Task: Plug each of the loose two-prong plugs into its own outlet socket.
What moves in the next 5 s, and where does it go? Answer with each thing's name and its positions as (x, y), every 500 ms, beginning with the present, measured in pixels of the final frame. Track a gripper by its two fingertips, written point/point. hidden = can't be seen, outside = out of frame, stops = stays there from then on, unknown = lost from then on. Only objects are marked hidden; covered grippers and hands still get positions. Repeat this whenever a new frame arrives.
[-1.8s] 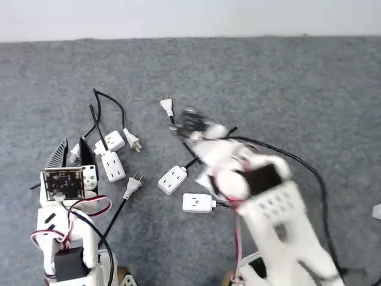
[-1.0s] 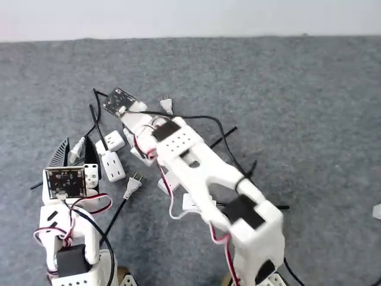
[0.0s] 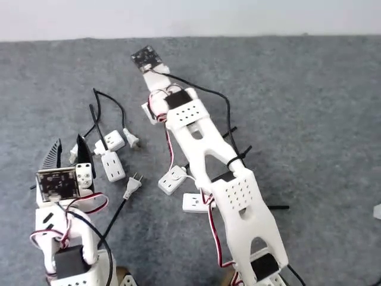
left gripper: (60, 138)/(78, 134) (60, 139)/(79, 134) (61, 139)/(79, 135) (61, 139)/(79, 135) (61, 139)/(79, 135) (61, 139)/(79, 135) (61, 139)/(79, 135) (61, 139)/(79, 134) (39, 128)/(61, 121) (50, 130)/(76, 125) (63, 133)/(90, 130)
right gripper: (160, 114)/(176, 107) (163, 116)/(178, 109) (165, 116)/(178, 110) (166, 116)/(174, 113) (161, 121)/(169, 117) (157, 125)/(164, 121) (156, 125)/(163, 121) (149, 113)/(156, 109) (125, 102)/(131, 97) (120, 116)/(127, 111) (113, 136)/(118, 130)

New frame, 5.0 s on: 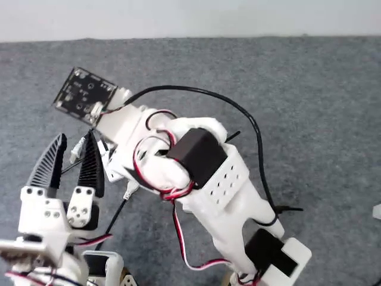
left gripper: (63, 133)/(90, 130) (74, 126)/(97, 127) (91, 134)/(109, 136) (90, 133)/(108, 135) (88, 132)/(108, 134) (86, 131)/(107, 133) (84, 133)/(107, 136) (82, 135)/(107, 139) (86, 135)/(110, 138) (92, 133)/(114, 136) (99, 135)/(119, 140)
right gripper: (113, 136)/(118, 130) (110, 136)/(116, 130) (117, 141)/(123, 135) (118, 140)/(124, 134) (119, 139)/(125, 133) (120, 138)/(126, 132) (120, 142)/(126, 136) (120, 146)/(126, 140) (122, 146)/(128, 140) (124, 144)/(130, 138) (124, 144)/(130, 138)

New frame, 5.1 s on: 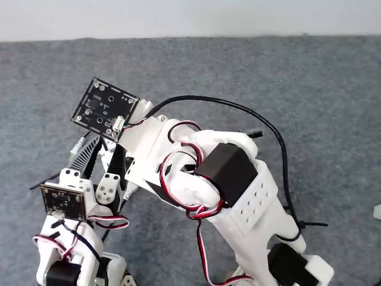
left gripper: (100, 136)/(120, 141) (79, 135)/(102, 136) (61, 141)/(81, 137) (51, 146)/(68, 141) (52, 146)/(69, 140) (53, 146)/(70, 140) (56, 146)/(72, 140) stops
right gripper: (124, 144)/(130, 138) (127, 156)/(133, 150) (147, 161)/(154, 156) (166, 163)/(173, 158) (166, 165)/(173, 161) (167, 167)/(174, 163) (168, 171)/(175, 166) (168, 171)/(176, 166) (168, 173)/(175, 169) stops

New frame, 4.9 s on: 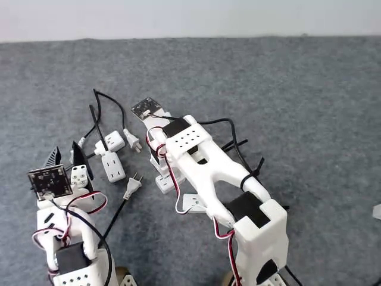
white outlet socket: (171, 179) (171, 179) (174, 178) (201, 172) hidden hidden hidden (374, 240) stops
left gripper: (57, 146)/(74, 141) (61, 144)/(77, 140) (63, 145)/(79, 141) (65, 145)/(81, 141) (65, 145)/(82, 140) (65, 144)/(82, 140) (65, 144)/(82, 140) (65, 144)/(82, 140) (80, 146)/(96, 143) (105, 150)/(120, 149) (113, 165)/(127, 168)
right gripper: (167, 174)/(174, 170) (166, 174)/(173, 170) (169, 174)/(176, 170) (196, 168)/(204, 165) outside outside outside (285, 132)/(304, 133) (250, 151)/(268, 148) (193, 182)/(208, 173) (199, 179)/(214, 171)

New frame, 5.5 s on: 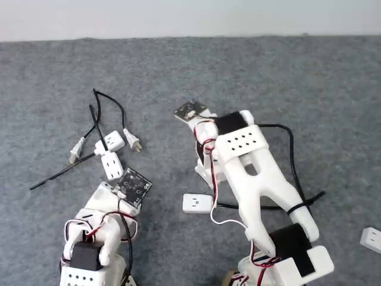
white two-prong plug: hidden hidden hidden (133, 186) (132, 186) (132, 187) (132, 187) hidden hidden hidden (167, 176)
left gripper: (122, 182)/(135, 188) (123, 183)/(136, 190) (125, 180)/(142, 189) (125, 179)/(145, 189) (124, 183)/(141, 193) (123, 185)/(141, 196) (125, 186)/(142, 196) (137, 183)/(151, 191) (149, 180)/(161, 187) (149, 179)/(164, 186) (111, 180)/(147, 186)
right gripper: (205, 177)/(220, 169) (206, 181)/(221, 172) (206, 181)/(221, 173) (208, 180)/(223, 172) (211, 178)/(226, 170) (211, 178)/(226, 170) (211, 178)/(226, 170) (213, 177)/(228, 170) (215, 176)/(230, 170) (217, 176)/(232, 169) (210, 182)/(222, 173)

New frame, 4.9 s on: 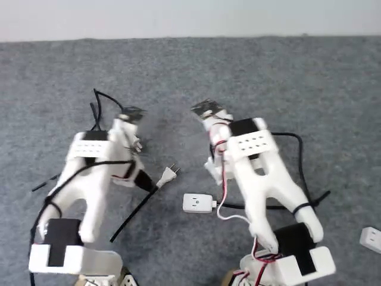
white two-prong plug: (167, 176) (167, 176) (167, 176) hidden (166, 174) (167, 175) (167, 175) (168, 176) (171, 178) (179, 187) (180, 188)
left gripper: (121, 182)/(155, 190) (80, 176)/(126, 175) (74, 175)/(121, 172) (67, 175)/(111, 170) (66, 175)/(111, 169) (63, 176)/(108, 170) (60, 176)/(104, 170) stops
right gripper: (216, 176)/(232, 169) (192, 198)/(196, 183) (190, 203)/(179, 190) (182, 189)/(170, 176) (171, 178)/(160, 166) (169, 178)/(159, 168) (169, 180)/(160, 169) (172, 181)/(163, 171) (175, 182)/(167, 172) (180, 190)/(175, 182) (182, 192)/(177, 184)

